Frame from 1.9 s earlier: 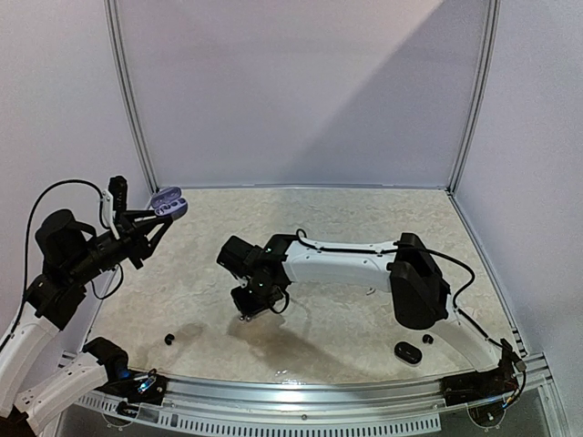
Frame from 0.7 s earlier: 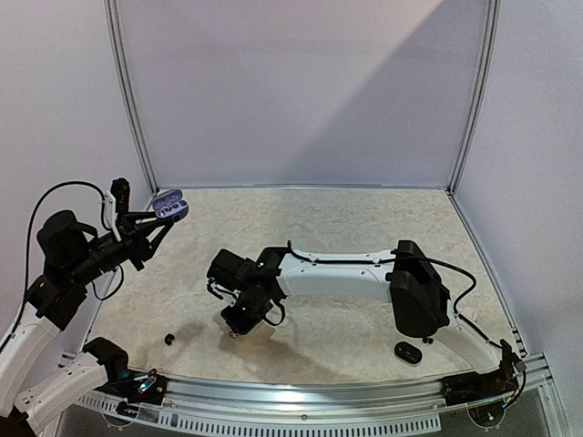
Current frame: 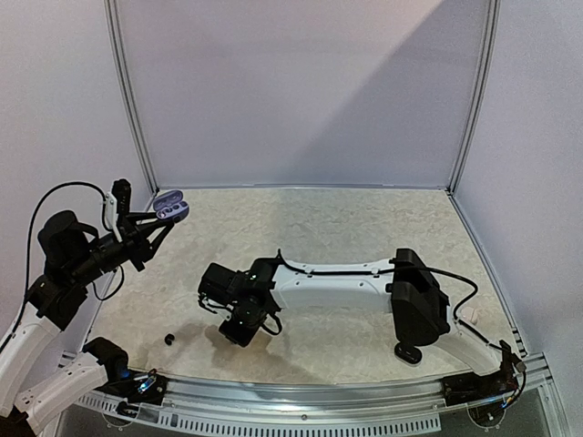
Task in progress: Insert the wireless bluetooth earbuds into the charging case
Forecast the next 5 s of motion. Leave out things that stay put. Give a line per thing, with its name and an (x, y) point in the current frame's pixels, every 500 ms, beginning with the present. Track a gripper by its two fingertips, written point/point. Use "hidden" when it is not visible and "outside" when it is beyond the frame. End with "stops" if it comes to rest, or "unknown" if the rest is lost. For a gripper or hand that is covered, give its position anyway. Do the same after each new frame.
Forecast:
purple charging case: (171, 207) (172, 207) (176, 214) (177, 217) (178, 218) stops
shiny purple earbud: hidden hidden (240, 336) (241, 336) (241, 337) hidden hidden hidden hidden (259, 350) (259, 350)
robot's left gripper: (166, 216)/(172, 221) (167, 217)/(173, 223) (170, 222)/(176, 228) (172, 227)/(178, 233) stops
robot's right gripper: (237, 337)/(239, 333) (238, 333)/(238, 333) (245, 311)/(245, 310) (230, 317)/(246, 297) (227, 328)/(244, 308) (235, 333)/(248, 314) (241, 338)/(249, 323) (245, 341)/(252, 332) (250, 345)/(256, 338) (256, 348)/(264, 339) (249, 341)/(259, 330)

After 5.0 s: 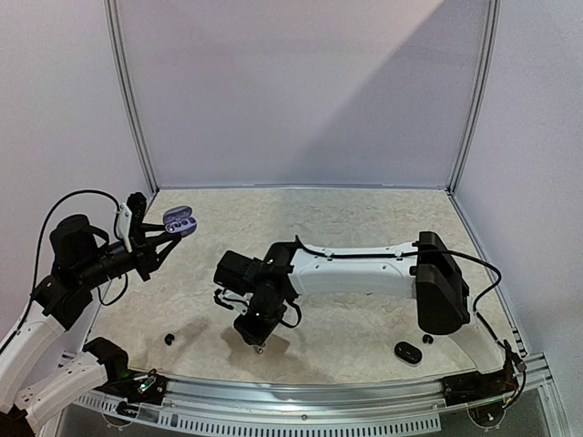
purple charging case: (179, 221) (179, 221) (180, 221) (181, 222) (181, 223) (181, 223) (181, 220) (186, 204) (186, 190) (184, 186) (183, 186)
shiny purple earbud: (259, 350) (259, 350) (260, 350) (262, 350) (262, 349) (261, 345) hidden (199, 170) (191, 176) hidden hidden
robot's left gripper: (174, 230)/(180, 236) (174, 229)/(180, 236) (175, 230)/(181, 237) (175, 231)/(181, 237) (175, 231)/(181, 238) (175, 231)/(181, 238) (175, 229)/(181, 236) (183, 214)/(189, 222) (183, 195)/(189, 202) (181, 191)/(186, 196) (181, 191)/(186, 196)
robot's right gripper: (249, 341)/(259, 330) (247, 336)/(253, 328) (256, 343)/(261, 335) (262, 347)/(265, 341) (262, 346)/(264, 342) (262, 339)/(264, 336) (244, 274)/(247, 271) (212, 174)/(217, 171) (192, 168)/(197, 164) stops

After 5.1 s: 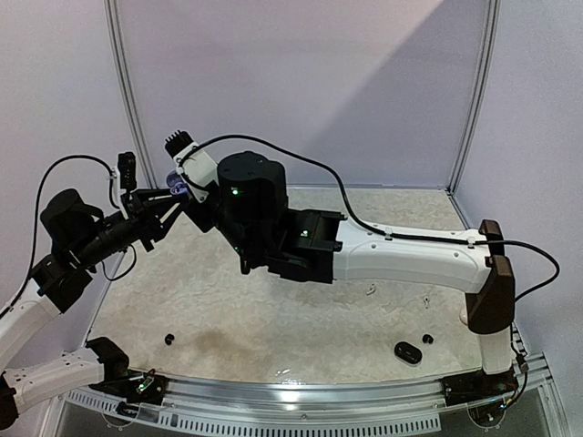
purple charging case: (183, 186) (182, 186) (183, 187) (183, 187) (187, 188) (194, 195) (199, 200) (201, 202) (201, 203) (202, 205) (203, 210)
shiny purple earbud: hidden hidden hidden hidden (197, 188) hidden hidden hidden (208, 202) (208, 204) (211, 210)
robot's left gripper: (182, 192)/(187, 197) (181, 191)/(186, 196) (181, 195)/(187, 200) (181, 194)/(186, 199) (180, 194)/(186, 200) (190, 205)/(194, 213) (194, 208)/(198, 216) (195, 209)/(198, 217) (195, 210)/(199, 219) (196, 212)/(199, 220) (198, 218)/(200, 227)
robot's right gripper: (193, 172)/(198, 169) (193, 174)/(197, 171) (193, 183)/(200, 177) (195, 187)/(207, 176) (198, 184)/(217, 166) (199, 186)/(208, 175) (200, 196)/(212, 182) (210, 201)/(219, 191) (212, 199)/(220, 191) (212, 205)/(222, 193) (220, 192)/(227, 184)

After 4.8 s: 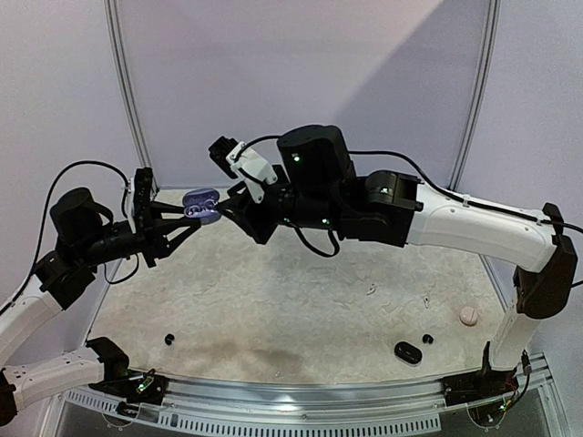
purple charging case: (202, 207) (205, 215) (207, 217) (208, 220) (210, 224) (210, 228) (210, 232) (212, 232) (212, 230) (210, 222) (210, 228)
shiny purple earbud: (210, 206) (214, 216) (214, 219) (216, 223) (218, 226) hidden hidden hidden hidden hidden hidden
robot's left gripper: (196, 213)/(199, 222) (199, 221)/(201, 231) (200, 223)/(202, 233) (200, 223)/(203, 233) (203, 229)/(204, 240) (204, 231)/(205, 242) (204, 234)/(205, 246) (205, 236)/(205, 248) (206, 233)/(206, 245) (204, 225)/(203, 236) (203, 225)/(202, 237)
robot's right gripper: (219, 207)/(230, 193) (207, 200)/(212, 192) (209, 210)/(211, 207) (214, 212)/(217, 208) (216, 215)/(220, 206) (213, 233)/(217, 216) (212, 238)/(214, 224) (216, 233)/(216, 230) (217, 230)/(217, 229) (212, 226)/(214, 215) (215, 217)/(219, 197)

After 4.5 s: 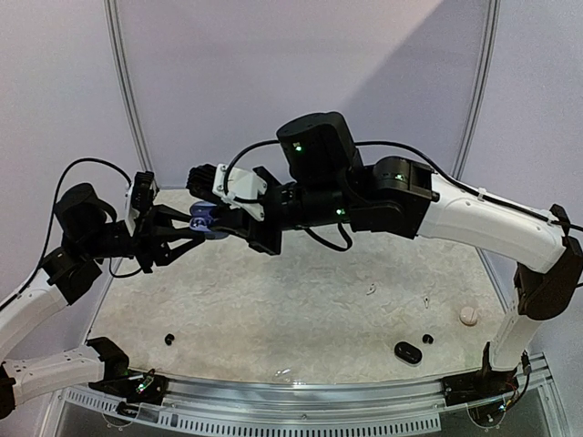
purple charging case: (210, 221) (210, 229) (210, 237) (210, 245) (218, 231) (225, 233) (228, 237) stops
robot's left gripper: (204, 225)/(203, 236) (203, 226)/(202, 238) (203, 243)/(202, 258) (204, 240)/(205, 254) (216, 232)/(220, 235) (215, 236)/(219, 231) (225, 242)/(229, 236) (212, 247)/(229, 229) (187, 228)/(210, 217) (195, 224)/(214, 224) (194, 230)/(213, 232)
robot's right gripper: (212, 226)/(214, 214) (214, 213)/(219, 193) (204, 180)/(217, 162) (209, 227)/(219, 209) (293, 206)/(316, 194) (381, 211)/(411, 215) (366, 194)/(393, 196) (367, 207)/(399, 207) (387, 280)/(423, 277) (383, 338)/(419, 324) (384, 355)/(415, 345)

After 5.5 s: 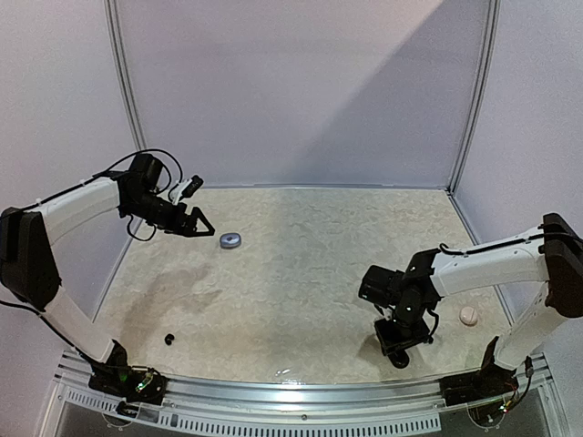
black charging case: (397, 356) (324, 303) (274, 263) (260, 267) (251, 271) (248, 276) (246, 273) (246, 256) (249, 239) (248, 233) (245, 223)
robot's left gripper: (196, 231)/(214, 232) (201, 213)/(199, 234) (204, 247)/(183, 295) (236, 239)/(216, 284) (249, 252)/(230, 287) (246, 268)/(240, 278) (243, 263)/(237, 275) (242, 244)/(240, 255) (243, 235)/(241, 244) (242, 227)/(238, 251) (233, 227)/(226, 250)
robot's right gripper: (384, 352)/(400, 347) (291, 280)/(303, 274) (259, 259)/(266, 251) (246, 264)/(252, 255) (236, 268)/(241, 258) (232, 278)/(237, 268) (231, 275)/(244, 252) (251, 240)/(264, 212) (248, 253)/(252, 244) (248, 254)/(251, 245) (247, 242)/(250, 233)

